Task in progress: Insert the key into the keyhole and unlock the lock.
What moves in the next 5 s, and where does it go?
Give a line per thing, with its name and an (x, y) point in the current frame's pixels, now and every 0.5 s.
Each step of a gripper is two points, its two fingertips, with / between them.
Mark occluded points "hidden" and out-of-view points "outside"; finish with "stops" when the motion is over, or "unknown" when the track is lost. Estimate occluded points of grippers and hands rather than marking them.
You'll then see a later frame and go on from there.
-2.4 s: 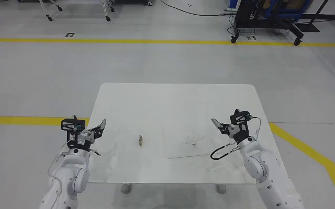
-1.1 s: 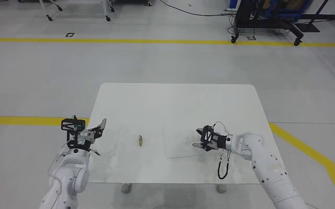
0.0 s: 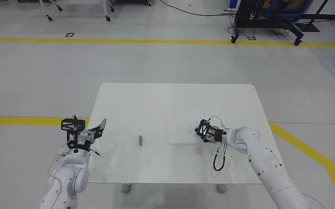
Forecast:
small silver key: (196, 131) (196, 128) (196, 128) (196, 128) (196, 128) (196, 128) (196, 129) (196, 129) (198, 126) (201, 123) (202, 120)
robot's left gripper: (77, 116)/(110, 120) (77, 116)/(110, 120) (112, 103)/(140, 122) (164, 105)/(176, 130) (167, 110)/(179, 133) (165, 103)/(179, 125) (158, 107)/(176, 129) (164, 107)/(181, 129) (171, 111)/(184, 134) (167, 95)/(185, 118) (163, 94)/(185, 113)
robot's right gripper: (195, 132)/(195, 131) (195, 130)/(195, 129) (195, 130)/(195, 129) (195, 130)/(195, 129) (195, 130)/(195, 129) (195, 130)/(195, 129) (195, 130)/(195, 129) (193, 132)/(193, 132) (192, 131)/(192, 130) (204, 119)/(204, 119) (199, 119)/(199, 118)

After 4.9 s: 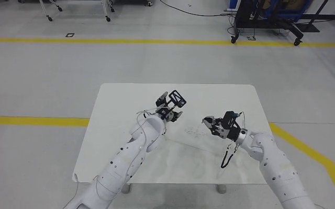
small silver key: (203, 121) (196, 117) (188, 113) (186, 110) (183, 106) (182, 105) (183, 105) (183, 105) (181, 102) (182, 107) (185, 117)
robot's left gripper: (164, 93)/(184, 115) (152, 92)/(173, 101) (164, 97)/(180, 108) (175, 101)/(180, 105) (179, 103)/(183, 106) (182, 105)/(182, 105) (181, 104)/(183, 106) (182, 106)/(182, 106) (179, 101)/(179, 101) (179, 105)/(180, 105) (185, 118)/(185, 118)
robot's right gripper: (203, 120)/(203, 119) (193, 111)/(193, 111) (191, 111)/(191, 110) (186, 105)/(186, 105) (183, 103)/(183, 103) (183, 104)/(183, 104) (184, 103)/(184, 103) (184, 103)/(184, 103) (187, 104)/(183, 103) (186, 110)/(181, 106) (189, 134)/(191, 116)

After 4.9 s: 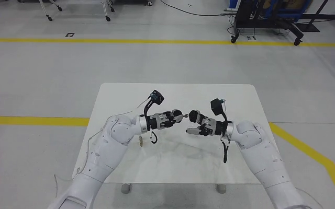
small silver key: (185, 116) (187, 120) (189, 124) (190, 124) stops
robot's left gripper: (184, 117)/(184, 117) (188, 123)/(188, 124) (188, 125)/(188, 125) (184, 118)/(188, 128) (173, 107)/(182, 124) (149, 117)/(166, 136) (124, 138)/(149, 151) (133, 137)/(151, 142) (137, 138)/(147, 140) (141, 141)/(142, 141) (141, 141)/(142, 142)
robot's right gripper: (187, 132)/(190, 114) (187, 134)/(188, 122) (186, 130)/(187, 125) (187, 128)/(187, 128) (191, 126)/(191, 126) stops

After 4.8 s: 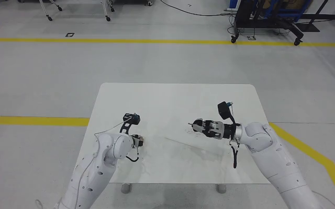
brass padlock: (141, 141) (142, 141) hidden (142, 143) (143, 144) (145, 140) (150, 127) (161, 118) (163, 114) (166, 102) (168, 98)
small silver key: (192, 124) (192, 124) (192, 124) (192, 124) (192, 124) (192, 124) (190, 124) (182, 120) (175, 113) (173, 106) (174, 105)
robot's left gripper: (140, 141)/(141, 141) (139, 141)/(146, 142) (143, 138)/(146, 139) (142, 141)/(143, 141) (142, 141)/(145, 143) (143, 142)/(143, 142) (149, 128)/(149, 128) (162, 112)/(162, 112) (163, 111)/(163, 111) (170, 96)/(170, 95) (169, 93)/(169, 93)
robot's right gripper: (191, 126)/(191, 126) (191, 126)/(191, 126) (191, 126)/(191, 126) (191, 126)/(191, 126) (191, 126)/(191, 126) (191, 126)/(191, 126) (191, 126)/(191, 126) (180, 121)/(180, 121) (176, 118)/(176, 118) (172, 105)/(172, 105) (174, 103)/(174, 103)

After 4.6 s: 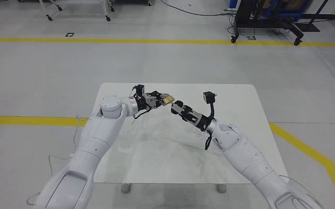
robot's right gripper: (172, 105)/(172, 105) (176, 102)/(176, 102) (175, 106)/(175, 106) (174, 106)/(174, 106) (176, 105)/(176, 105) (176, 105)/(176, 105) (176, 104)/(176, 105) (178, 102)/(177, 109) (178, 106)/(178, 106) (178, 101)/(177, 109) (187, 99)/(171, 118)

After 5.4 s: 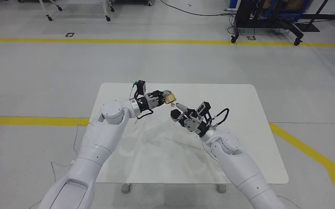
robot's left gripper: (172, 93)/(172, 92) (174, 94)/(174, 94) (174, 95)/(174, 95) (175, 96)/(175, 95) (174, 95)/(174, 95) (172, 96)/(172, 96) (174, 99)/(174, 99) (175, 99)/(175, 99) stops
robot's right gripper: (178, 103)/(171, 112) (176, 105)/(172, 110) (175, 106)/(173, 108) (175, 106)/(174, 106) (176, 104)/(174, 107) (176, 106)/(176, 107) (174, 105)/(174, 106) (175, 104)/(175, 104) (178, 105)/(173, 111) (177, 104)/(172, 111) (175, 107)/(175, 107)

